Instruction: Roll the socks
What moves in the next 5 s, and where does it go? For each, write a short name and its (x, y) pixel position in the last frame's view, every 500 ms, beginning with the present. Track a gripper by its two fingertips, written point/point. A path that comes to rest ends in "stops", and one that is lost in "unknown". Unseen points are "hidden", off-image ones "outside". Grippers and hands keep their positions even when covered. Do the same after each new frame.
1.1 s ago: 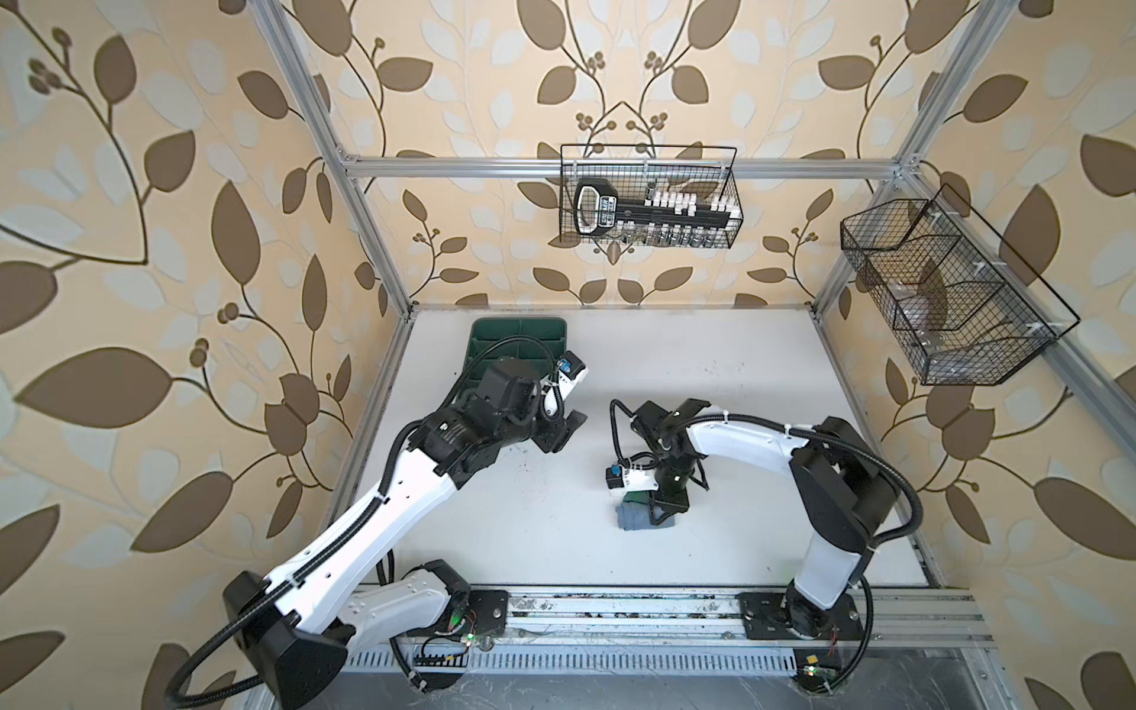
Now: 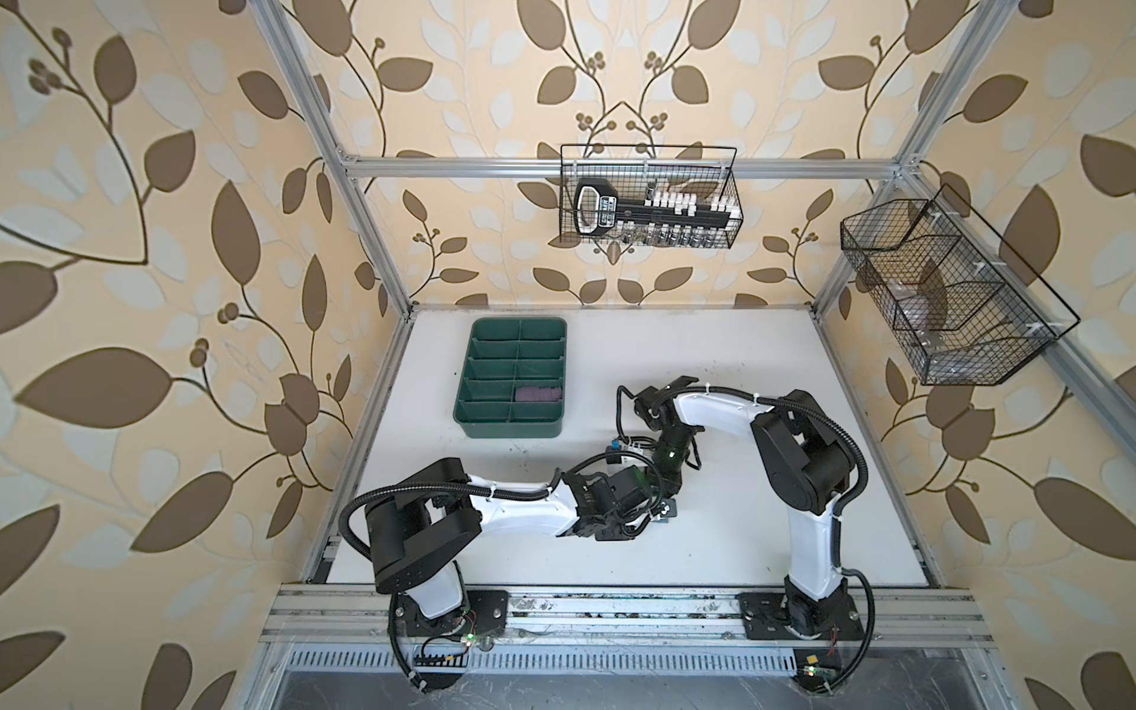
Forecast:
blue-grey sock: (650, 509) (657, 495) (657, 497) (647, 494) (638, 489) (634, 485) (635, 476) (610, 406) (599, 389) (600, 386) (604, 372)
green divided tray: (513, 375) (513, 375) (513, 375) (513, 375) (513, 375) (513, 375) (513, 375) (513, 375) (516, 375) (517, 375) (571, 387)
robot's left gripper: (624, 494)/(626, 524) (631, 494)/(632, 499) (633, 501)/(635, 506) (633, 503)/(636, 505) (632, 501)/(635, 503) (627, 495)/(634, 498) (582, 393)/(612, 412) (426, 383)/(474, 372) (432, 385)/(464, 373) (461, 376)/(475, 371) (520, 386)/(523, 385)
robot's right gripper: (647, 511)/(648, 506) (653, 487)/(653, 478) (723, 388)/(736, 381) (667, 500)/(664, 472) (655, 506)/(647, 479) (646, 489)/(645, 483) (659, 491)/(657, 484) (624, 400)/(625, 392) (613, 395)/(613, 388) (612, 393)/(613, 386) (616, 377)/(618, 370)

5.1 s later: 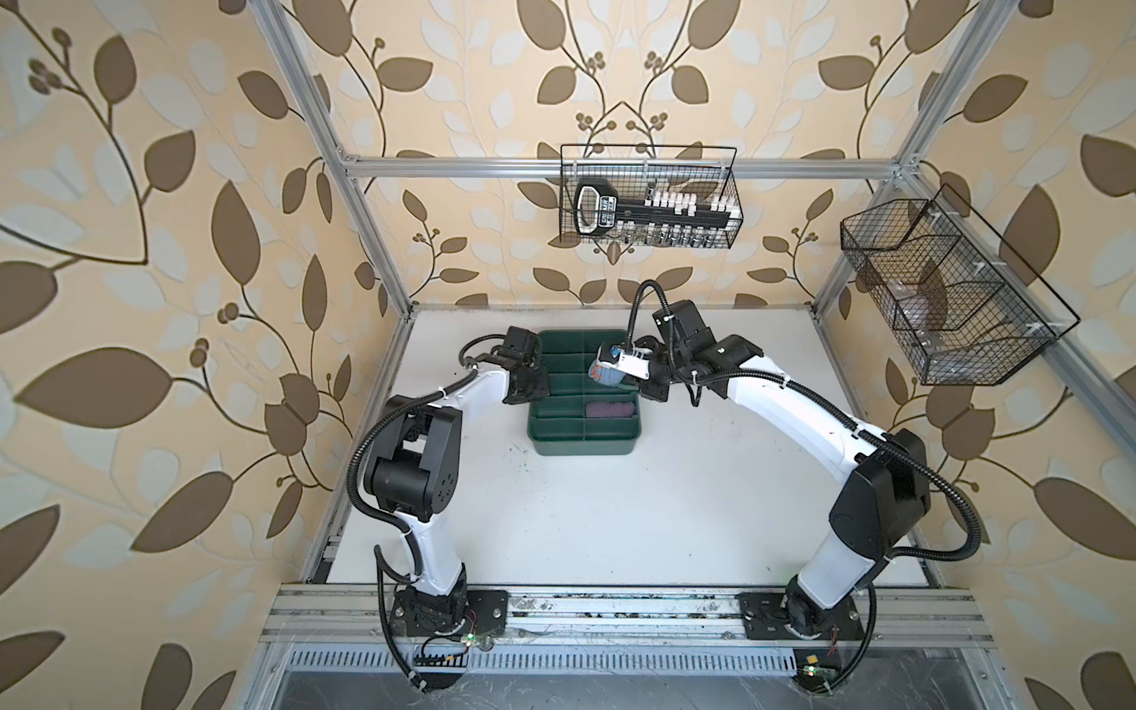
blue-grey sock: (605, 369) (628, 396) (635, 399) (648, 403) stops
green divided tray: (584, 390) (630, 412) (632, 414) (637, 409) (637, 404) (627, 410) stops
robot's left gripper: (537, 392)/(541, 391) (576, 409)/(586, 407) (566, 381)/(602, 375) (540, 396)/(579, 392) (534, 402)/(574, 398) (527, 409)/(569, 405) (520, 394)/(564, 392) (439, 377)/(489, 367) (411, 440)/(454, 422) (446, 423)/(487, 416) (448, 417)/(490, 411)
robot's right gripper: (622, 379)/(624, 372) (645, 405)/(646, 398) (653, 405)/(654, 398) (667, 400)/(668, 394) (671, 402)/(671, 396) (650, 415)/(649, 409) (651, 406)/(648, 378) (745, 342)/(783, 320) (773, 425)/(807, 432) (742, 417)/(774, 416) (733, 414)/(778, 412)

